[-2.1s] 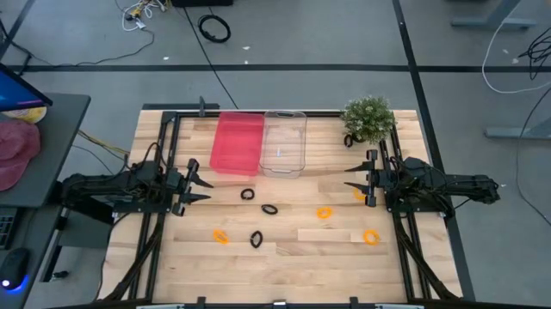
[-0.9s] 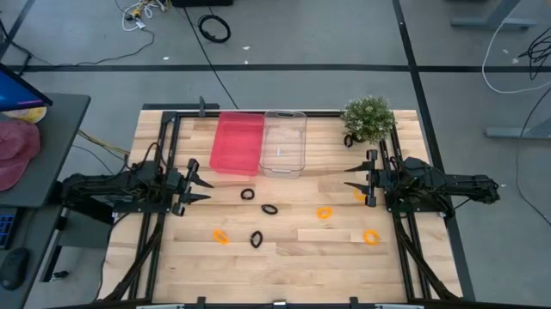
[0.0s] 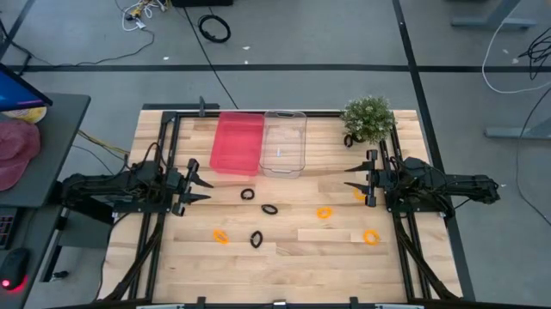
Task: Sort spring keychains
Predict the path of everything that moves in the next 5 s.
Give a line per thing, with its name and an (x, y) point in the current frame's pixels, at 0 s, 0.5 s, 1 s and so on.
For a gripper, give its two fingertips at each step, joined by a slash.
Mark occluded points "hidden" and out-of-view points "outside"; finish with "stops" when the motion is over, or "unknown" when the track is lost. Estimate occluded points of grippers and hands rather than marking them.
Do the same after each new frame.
robot's right gripper: (344, 183)/(344, 171) (346, 180)/(347, 168) (381, 162)/(380, 150) (443, 151)/(435, 139) (407, 151)/(399, 139) (383, 187)/(372, 174) (360, 204)/(350, 190) (338, 206)/(335, 193) (342, 210)/(340, 199) (309, 226)/(307, 215) (327, 212)/(325, 201)

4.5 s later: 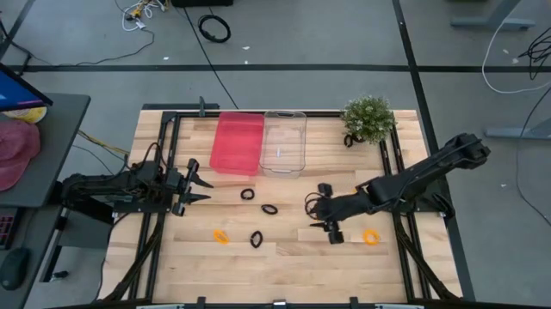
orange spring keychain: hidden hidden (325, 212) (325, 207) (326, 202) (319, 194) (308, 185) (300, 176) (297, 167) (293, 158) (292, 168)
robot's right gripper: (309, 226)/(307, 215) (327, 212)/(325, 201) (324, 210)/(322, 200) (325, 211)/(324, 201) (330, 205)/(330, 196) (331, 201)/(331, 194) (323, 193)/(323, 193) (299, 165)/(299, 165) (297, 155)/(297, 155) (294, 156)/(295, 154) (292, 159)/(297, 151)

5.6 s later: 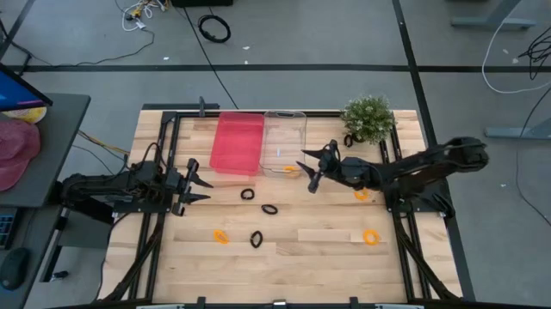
orange spring keychain: (361, 192) (361, 192) (361, 192) (361, 192) hidden hidden hidden hidden hidden hidden (296, 160)
robot's right gripper: (297, 162)/(302, 152) (328, 186)/(331, 176) (355, 198)/(361, 191) (355, 197)/(361, 190) (355, 198)/(360, 190) (350, 201)/(355, 192) (349, 201)/(354, 193) (351, 198)/(351, 197) (345, 200)/(345, 199) (308, 183)/(308, 182) (293, 159)/(293, 158)

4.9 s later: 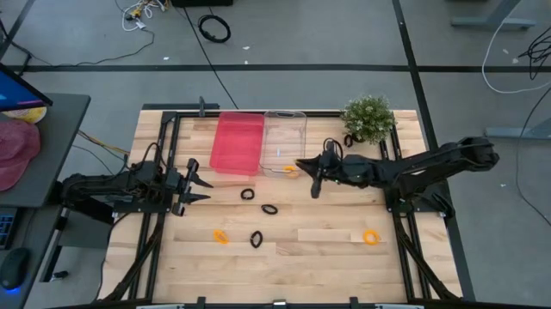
orange spring keychain: (371, 237) (371, 237) (371, 237) (371, 237) (371, 237) (371, 237) (371, 237) (371, 235) (357, 227) (335, 215) (313, 203)
robot's right gripper: (296, 163)/(296, 162) (287, 158)/(287, 157) (287, 160)/(289, 158) (284, 165)/(290, 156) (300, 179)/(303, 166) (334, 208)/(333, 195) (375, 233)/(375, 222) (373, 235)/(375, 226) (375, 227)/(375, 225) (343, 222)/(343, 221) (313, 199)/(313, 199)

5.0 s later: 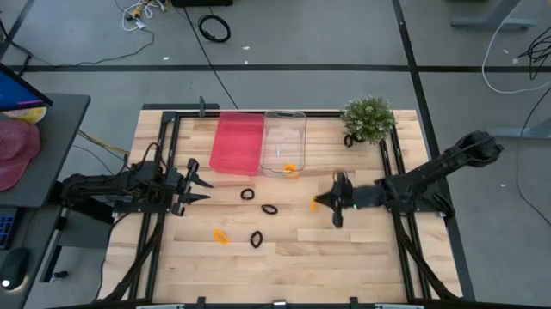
orange spring keychain: (313, 203) (302, 176) (295, 159) (294, 157) (294, 156) (291, 158) (289, 161) stops
robot's right gripper: (313, 199)/(313, 199) (300, 163)/(300, 163) (296, 154)/(296, 154) (294, 154)/(294, 154) (295, 152)/(295, 150) (294, 156)/(298, 147) (289, 159)/(294, 149) (297, 156)/(303, 146) (325, 153)/(335, 147) (336, 150)/(343, 146) (341, 148)/(347, 145)

